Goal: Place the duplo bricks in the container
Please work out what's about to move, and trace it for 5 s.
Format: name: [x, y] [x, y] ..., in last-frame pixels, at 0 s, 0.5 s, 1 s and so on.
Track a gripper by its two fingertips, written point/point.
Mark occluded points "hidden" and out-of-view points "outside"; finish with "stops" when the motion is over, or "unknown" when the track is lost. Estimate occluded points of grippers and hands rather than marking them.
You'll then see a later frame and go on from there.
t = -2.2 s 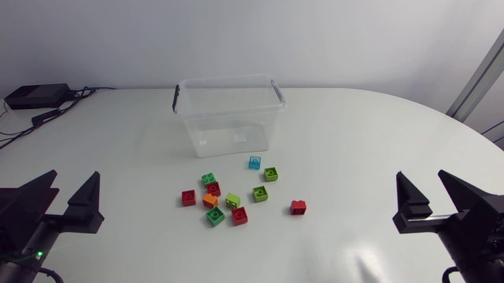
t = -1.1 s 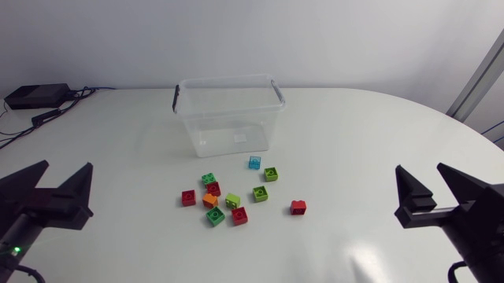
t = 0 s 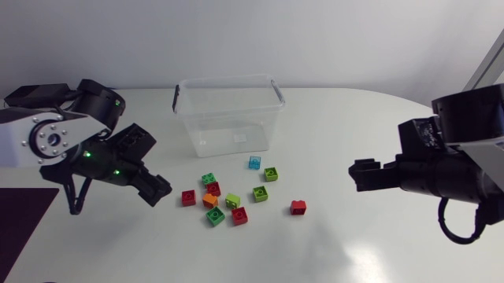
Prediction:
red duplo brick: [188, 197] [188, 197] [188, 197] [193, 196] [198, 144] [206, 102] [211, 136] [212, 137] [213, 139] [214, 139] hidden
robot's left gripper: [149, 178]/[172, 199] [177, 187]/[187, 214] [188, 201]/[191, 219] [188, 198]/[189, 210] [192, 143]/[195, 154] [198, 84]/[205, 91] [190, 82]/[212, 96] [184, 112]/[206, 139] [198, 193]/[208, 224] [207, 211]/[216, 242] [210, 218]/[218, 246]
robot's right gripper: [346, 174]/[383, 170] [318, 196]/[350, 184] [304, 212]/[332, 197] [293, 219]/[319, 204] [291, 220]/[318, 205] [288, 218]/[308, 207] [292, 215]/[304, 208] [299, 196]/[311, 190] [289, 118]/[302, 114] [268, 97]/[280, 94] [260, 100]/[287, 92]

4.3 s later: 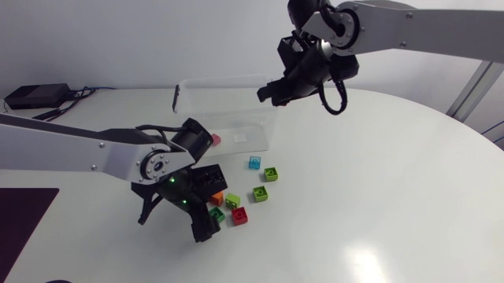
red duplo brick: [214, 139] hidden hidden hidden [207, 136] [207, 135] [207, 134] stops
red duplo brick: hidden hidden hidden [221, 143] [221, 143] [224, 143] [232, 144] [239, 144] stops
green duplo brick: [215, 216] hidden hidden hidden hidden hidden hidden [209, 144] stops
lime duplo brick: [271, 174] [271, 174] [271, 174] [271, 174] [271, 174] [271, 174] hidden hidden hidden hidden [261, 74]
robot's left gripper: [207, 206]/[216, 237] [209, 215]/[218, 245] [215, 216]/[222, 237] [214, 224]/[217, 235] [211, 156]/[217, 166] [209, 90]/[218, 97] [204, 95]/[217, 102] [182, 75]/[210, 89] [182, 152]/[206, 170] [190, 172]/[213, 186] [193, 172]/[217, 181]
robot's right gripper: [274, 104]/[287, 100] [258, 98]/[280, 92] [279, 118]/[311, 107] [295, 171]/[326, 157] [277, 197]/[305, 181] [261, 179]/[287, 168] [264, 179]/[280, 172] [275, 170]/[285, 166] [276, 102]/[289, 99] [258, 81]/[270, 78] [253, 75]/[264, 73]

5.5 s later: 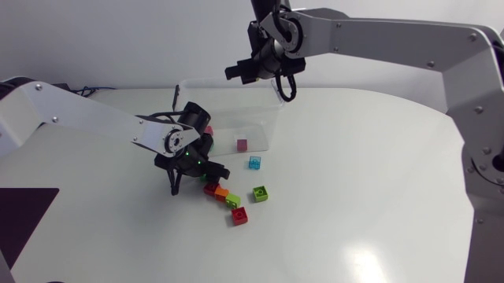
lime duplo brick: [254, 76] [247, 125] [247, 126] [247, 126] hidden hidden hidden hidden [247, 126] stops
green duplo brick: [207, 175] hidden [194, 90] hidden hidden hidden [237, 137] stops
robot's left gripper: [201, 179]/[216, 184] [203, 160]/[213, 163] [190, 88]/[202, 91] [204, 90]/[214, 91] [204, 86]/[215, 88] [196, 85]/[221, 89] [187, 73]/[217, 77] [183, 71]/[214, 75] [183, 67]/[215, 71] [184, 65]/[217, 70] [181, 68]/[214, 73]
robot's right gripper: [248, 78]/[260, 76] [258, 81]/[290, 73] [267, 136]/[300, 126] [257, 164]/[286, 154] [246, 168]/[273, 159] [243, 169]/[269, 160] [244, 167]/[270, 160] [249, 166]/[274, 160] [250, 164]/[275, 159] [253, 160]/[270, 157] [255, 162]/[265, 161]

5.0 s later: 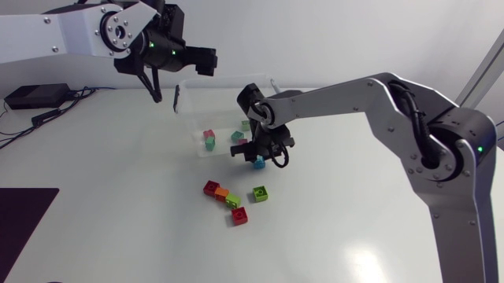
red duplo brick: [243, 145] [243, 145] [243, 145] [243, 145] [243, 145] [227, 144] stops
translucent blue duplo brick: [258, 163] [277, 144] [269, 72] [253, 88] [250, 135] [253, 140] [253, 140] hidden hidden hidden [253, 140]
red duplo brick: [211, 188] [211, 188] [211, 188] [211, 188] [211, 188] [211, 188] [209, 194] [207, 137] [207, 81] [211, 74] hidden
lime duplo brick: [260, 193] [260, 193] [260, 193] [260, 193] [260, 193] [260, 193] [260, 193] [260, 193] [260, 193] [262, 191] [270, 170]
robot's left gripper: [181, 68]/[214, 73] [181, 125]/[208, 142] [188, 171]/[194, 204] [197, 177]/[195, 208] [204, 183]/[200, 213] [211, 178]/[207, 206] [212, 197]/[208, 211] [206, 164]/[205, 175] [207, 66]/[213, 75] [208, 82]/[215, 88] [202, 92]/[220, 103]
robot's right gripper: [255, 162]/[265, 161] [272, 139]/[283, 138] [261, 64]/[274, 65] [249, 85]/[259, 85] [245, 85]/[270, 85] [254, 91]/[287, 90] [273, 164]/[305, 157] [250, 196]/[279, 183] [253, 196]/[276, 186] [254, 198]/[269, 192] [270, 171]/[281, 168]

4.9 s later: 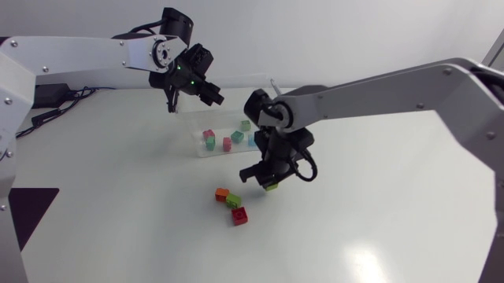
lime duplo brick: [270, 183] [267, 115] [257, 83] [253, 118] [245, 136] [245, 136] [245, 136] hidden hidden hidden [245, 136]
orange duplo brick: [222, 194] [222, 194] [222, 194] [222, 194] [222, 194] [222, 194] [221, 200] [202, 129] [195, 84] [201, 98] [203, 137]
lime duplo brick: [233, 201] [233, 201] [233, 201] [233, 201] [233, 201] [233, 201] [235, 202] hidden [235, 202] hidden [256, 137]
robot's left gripper: [204, 94]/[217, 102] [188, 82]/[214, 98] [194, 143]/[207, 172] [200, 159]/[207, 191] [209, 173]/[211, 205] [220, 191]/[218, 221] [220, 201]/[220, 211] [198, 133]/[200, 141] [194, 85]/[199, 91] [197, 89]/[204, 93] [194, 88]/[216, 105]
robot's right gripper: [266, 185]/[277, 181] [265, 114]/[277, 112] [252, 85]/[264, 84] [246, 93]/[264, 91] [251, 101]/[282, 98] [257, 134]/[292, 129] [240, 184]/[268, 169] [233, 208]/[254, 188] [227, 208]/[244, 189] [235, 206]/[241, 199] [255, 126]/[262, 123]

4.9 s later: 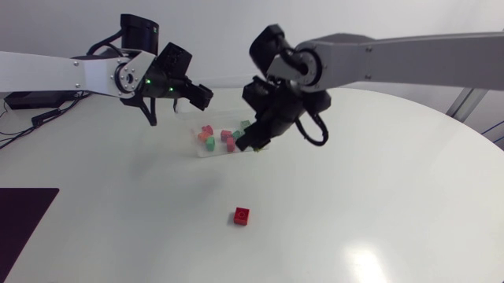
lime duplo brick: [245, 136] [245, 136] [245, 136] [241, 137] [235, 139] stops
lime duplo brick: [257, 145] [253, 102] [254, 106] [256, 121] [258, 135] stops
red duplo brick: [242, 216] [242, 216] [242, 216] [242, 216] [242, 216] [237, 212] [227, 130] [213, 89] [220, 119] [223, 128] [223, 128]
robot's left gripper: [193, 87]/[215, 101] [213, 138]/[226, 167] [228, 168]/[234, 201] [235, 198]/[235, 234] [241, 207]/[238, 240] [236, 223]/[235, 235] [226, 137]/[230, 147] [208, 84]/[216, 91] [189, 73]/[213, 90] [124, 59]/[163, 77] [56, 74]/[108, 90]
robot's right gripper: [253, 145]/[259, 141] [250, 92]/[258, 90] [250, 87]/[257, 86] [243, 96]/[270, 92] [275, 124]/[308, 117] [304, 171]/[336, 162] [312, 182]/[344, 172] [329, 177]/[364, 165] [342, 174]/[381, 161] [381, 154]/[426, 145] [404, 150]/[454, 143]

